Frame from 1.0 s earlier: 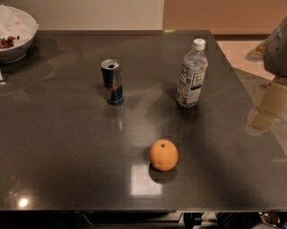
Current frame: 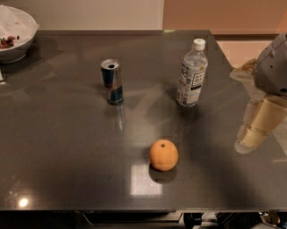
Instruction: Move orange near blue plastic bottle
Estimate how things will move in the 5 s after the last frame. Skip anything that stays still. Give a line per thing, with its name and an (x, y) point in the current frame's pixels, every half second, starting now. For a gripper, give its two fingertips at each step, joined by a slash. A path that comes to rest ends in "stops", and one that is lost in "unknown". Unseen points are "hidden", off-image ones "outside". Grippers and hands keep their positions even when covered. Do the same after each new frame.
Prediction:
orange: (164, 155) (164, 155) (164, 155) (164, 155) (164, 155) (163, 158) (163, 157) (176, 140) (192, 121) (196, 117) (200, 112)
robot gripper: (241, 150)/(232, 75) (217, 171)/(208, 94) (200, 183)/(192, 106) (186, 191)/(179, 114) (173, 199)/(166, 123) (162, 182)/(161, 137) (159, 174)/(160, 140) (171, 156)/(172, 125) (186, 136)/(190, 109) (189, 130)/(194, 105) (191, 124)/(198, 101)

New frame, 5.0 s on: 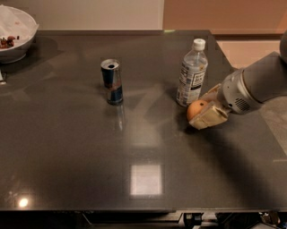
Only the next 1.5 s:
robot gripper: (191, 124)/(198, 101) (192, 121)/(200, 99) (193, 119)/(200, 98) (193, 118)/(200, 98)

